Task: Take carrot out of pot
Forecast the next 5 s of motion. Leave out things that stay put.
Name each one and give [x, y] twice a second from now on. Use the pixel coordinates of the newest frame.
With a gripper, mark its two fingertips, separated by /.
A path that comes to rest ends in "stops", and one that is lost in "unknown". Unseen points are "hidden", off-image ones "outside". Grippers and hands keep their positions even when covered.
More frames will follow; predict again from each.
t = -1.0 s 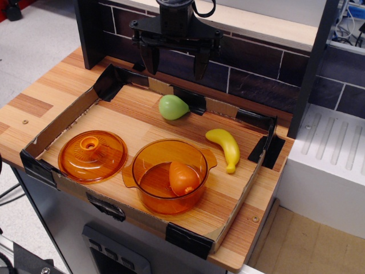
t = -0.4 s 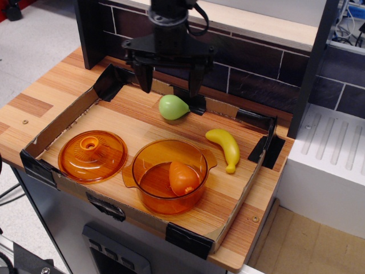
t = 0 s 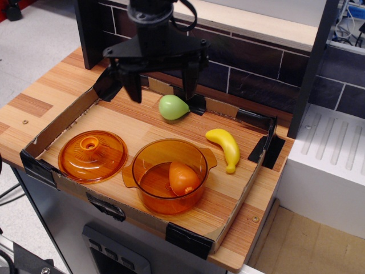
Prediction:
orange toy carrot: [183, 179] [183, 179] [183, 179] [183, 179] [182, 182] [178, 186] [176, 176] [170, 142] [152, 95] [146, 114] [141, 126]
transparent orange pot: [170, 176] [170, 176] [170, 176] [170, 176] [172, 180] [172, 181] [174, 184] stops
black robot gripper: [137, 102]/[189, 99] [146, 158]/[199, 145] [152, 183]/[204, 166] [154, 190]/[204, 174] [152, 197]/[200, 182] [155, 200]/[196, 186] [158, 185]/[189, 173] [151, 149]/[183, 134] [135, 104]/[161, 90] [129, 121]/[153, 107] [123, 129]/[150, 115]

